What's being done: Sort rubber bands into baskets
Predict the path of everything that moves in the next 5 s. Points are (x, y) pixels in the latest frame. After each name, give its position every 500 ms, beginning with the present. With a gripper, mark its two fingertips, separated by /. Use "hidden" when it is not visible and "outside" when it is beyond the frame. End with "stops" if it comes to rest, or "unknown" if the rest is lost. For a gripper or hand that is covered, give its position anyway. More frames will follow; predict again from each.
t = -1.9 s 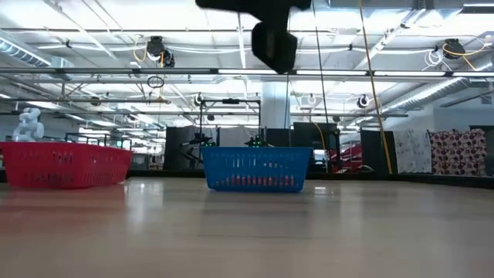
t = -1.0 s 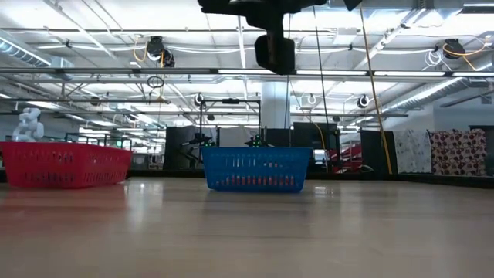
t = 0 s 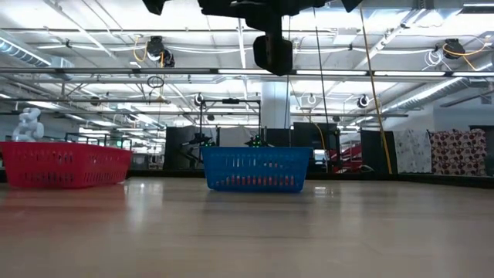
black rubber band: (204, 6) (208, 6) hidden hidden hidden hidden hidden (68, 117) hidden hidden hidden
robot's left gripper: outside outside (96, 15)/(96, 15) outside outside outside outside (102, 131)/(113, 130) (114, 159)/(121, 160) (113, 172)/(119, 174) (112, 176)/(114, 177)
robot's right gripper: (206, 9)/(206, 10) (204, 4)/(208, 28) outside/(246, 0) outside/(241, 30) (248, 9)/(241, 43) (288, 63)/(276, 87) (312, 81)/(299, 100) (281, 67)/(275, 82) (265, 64)/(265, 80) stops

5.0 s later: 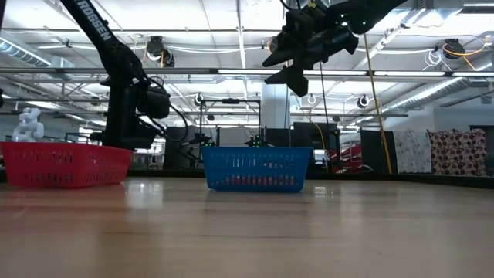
robot's left gripper: (112, 176)/(114, 177) (123, 156)/(123, 156) (117, 114)/(117, 114) outside outside outside outside outside outside (199, 37)/(204, 17) (207, 3)/outside
robot's right gripper: (264, 64)/(265, 80) (273, 72)/(274, 88) (291, 68)/(288, 87) (313, 32)/(300, 60) (272, 5)/(271, 38) outside/(270, 16) outside/(272, 12) outside/(261, 28) (259, 3)/(258, 29) outside/(304, 15) outside

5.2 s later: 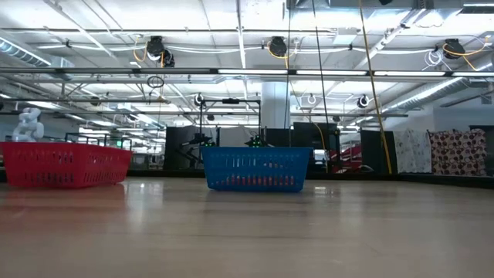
robot's left gripper: outside (142, 15)/outside (146, 44)/(145, 27) (148, 76)/(147, 59) (133, 75)/(132, 59) (130, 92)/(130, 76) (133, 95)/(134, 85) stops
robot's right gripper: outside (353, 1)/(353, 2) (376, 34)/(376, 34) (376, 53)/(376, 53) (380, 70)/(380, 70) (382, 85)/(382, 85) (380, 92)/(380, 92) stops

